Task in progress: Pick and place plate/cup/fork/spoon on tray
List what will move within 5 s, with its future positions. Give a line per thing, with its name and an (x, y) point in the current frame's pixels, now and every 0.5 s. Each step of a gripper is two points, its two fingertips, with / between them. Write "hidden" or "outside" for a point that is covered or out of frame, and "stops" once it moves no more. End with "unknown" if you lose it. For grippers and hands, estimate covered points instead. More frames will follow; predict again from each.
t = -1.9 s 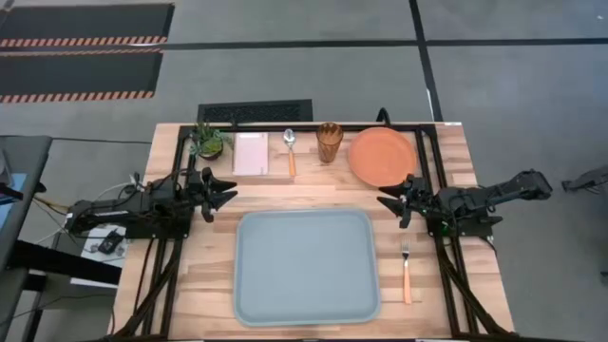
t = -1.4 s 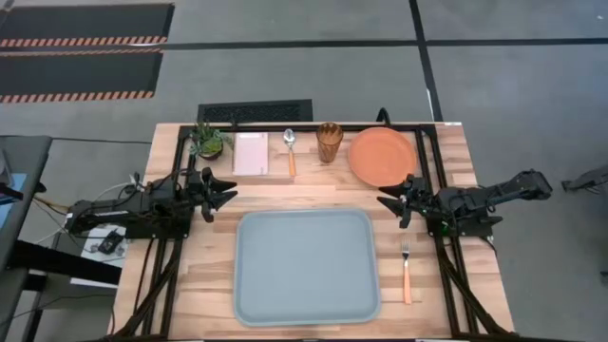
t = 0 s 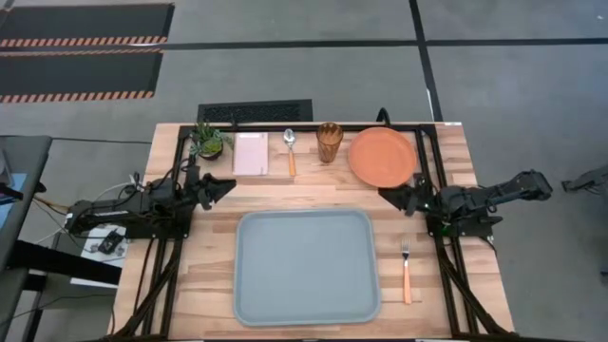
amber plastic cup: (329, 143) (329, 143) (329, 143) (328, 142) (327, 142) (326, 142) (317, 161) (303, 195) (291, 223) stops
robot's left gripper: (236, 181)/(236, 183) (232, 173)/(233, 174) stops
robot's right gripper: (379, 192)/(378, 189) (393, 149)/(395, 148) (372, 127)/(386, 128) (336, 131)/(350, 132) (335, 142)/(343, 142) (338, 139)/(339, 138) (319, 160)/(319, 160) (296, 209)/(296, 208) (293, 211)/(294, 210) (294, 216)/(295, 215) (290, 220)/(293, 211)

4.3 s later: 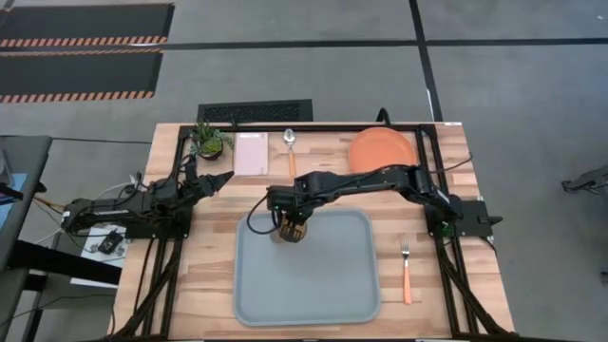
amber plastic cup: (290, 229) (291, 228) (288, 226) (279, 224) (273, 223) (273, 222) (273, 222) (269, 221) (264, 219) stops
robot's right gripper: (294, 217)/(294, 216) (292, 218)/(294, 212) (284, 220)/(288, 208) (277, 217)/(282, 204) (298, 194)/(300, 189) (327, 202)/(328, 202) (300, 228)/(300, 228) (284, 233)/(284, 233) (279, 226)/(279, 226) (281, 228)/(281, 228) (277, 233)/(277, 233)

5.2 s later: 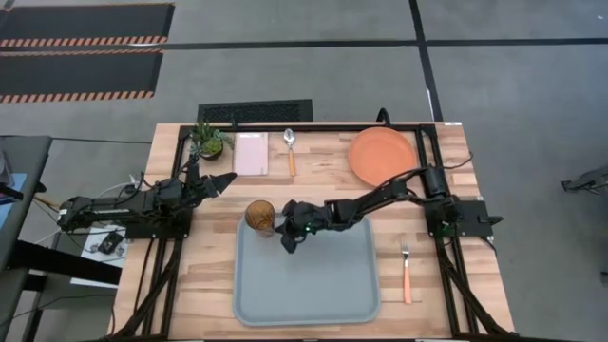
orange plate: (382, 157) (382, 157) (382, 157) (382, 157) (381, 157) (379, 157) (364, 159) (356, 170) (343, 226) (320, 266) (303, 275)
robot's right gripper: (275, 230)/(275, 230) (275, 227)/(275, 227) (319, 201)/(322, 199) (391, 184)/(407, 184) (395, 178)/(409, 186) (393, 177)/(402, 183) (392, 175)/(392, 175) (388, 167)/(388, 167) (376, 223)/(376, 223) (350, 257)/(351, 257) (323, 257)/(323, 257)

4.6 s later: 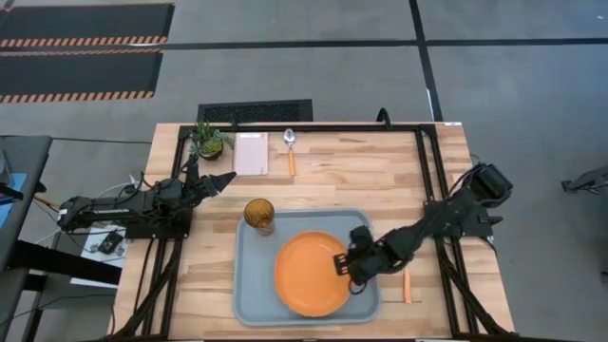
orange plate: (314, 273) (300, 275) (289, 277) stops
robot's left gripper: (234, 174)/(236, 173) (234, 175)/(237, 174) (234, 175)/(237, 174) (234, 175)/(237, 174) (234, 175)/(237, 174) (234, 175)/(237, 174) (234, 174)/(236, 174) (234, 174)/(236, 174) (234, 174)/(236, 173) (234, 174)/(237, 173) (231, 154)/(236, 150)
robot's right gripper: (345, 257)/(345, 257) (321, 257)/(321, 256) (317, 258)/(318, 257) (315, 257)/(318, 256) (313, 257)/(320, 254) (321, 252)/(332, 247) (321, 196)/(332, 192) (302, 158)/(312, 154) (294, 155)/(304, 151) (294, 163)/(304, 158) (329, 137)/(338, 130)

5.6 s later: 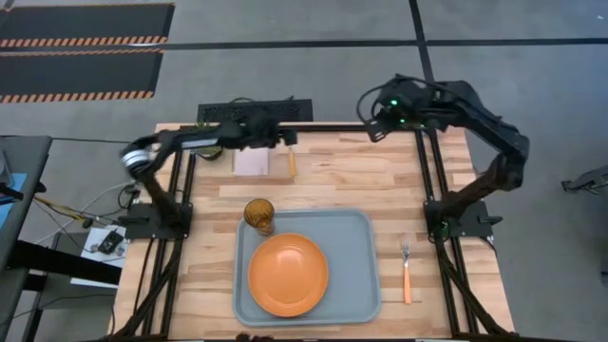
spoon with orange handle: (291, 151) (291, 151) (291, 151) (291, 151) (295, 154) (298, 156) (299, 157) (299, 157) (298, 158) (302, 158) (306, 161)
robot's left gripper: (280, 139)/(294, 137) (285, 148)/(299, 146) (288, 157)/(299, 156) (288, 158)/(295, 157) (296, 158)/(296, 158) (301, 161)/(301, 161) (297, 155)/(307, 155) (294, 160)/(307, 159) (296, 164)/(299, 164) (303, 163)/(304, 163) (309, 168)/(309, 168)
robot's right gripper: (377, 121)/(388, 116) (387, 121)/(398, 115) (389, 124)/(398, 118) (386, 129)/(395, 123) (386, 132)/(394, 126) (407, 120)/(413, 115) (404, 131)/(414, 123) (405, 130)/(415, 123) (406, 133)/(415, 126) (404, 133)/(413, 126) (386, 147)/(393, 142)

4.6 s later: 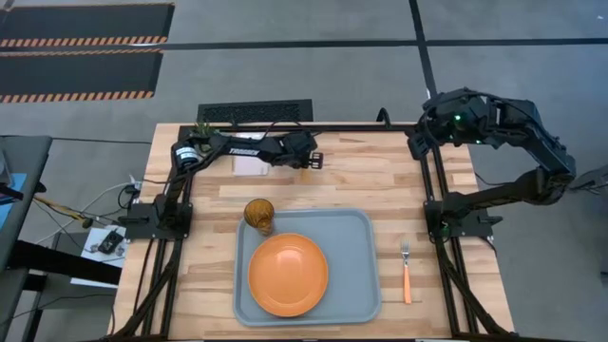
spoon with orange handle: (303, 158) (307, 162) (311, 165) (314, 170) (316, 172) (319, 174) (326, 178) (335, 181) (340, 182) stops
robot's left gripper: (305, 163)/(305, 163) (309, 168)/(310, 168) (314, 174)/(314, 174) (310, 167)/(315, 167) (310, 168)/(321, 169) (318, 172)/(318, 172) (329, 176)/(329, 176) (336, 176)/(336, 176) (342, 176)/(342, 176) stops
robot's right gripper: (404, 133)/(412, 127) (380, 151)/(388, 145) (359, 162)/(366, 157) (359, 162)/(365, 157) (360, 160)/(366, 155) (360, 160)/(366, 156) (365, 165)/(370, 161) (361, 159)/(364, 153) (356, 161)/(358, 155) (354, 163)/(355, 157) (352, 166)/(352, 164)

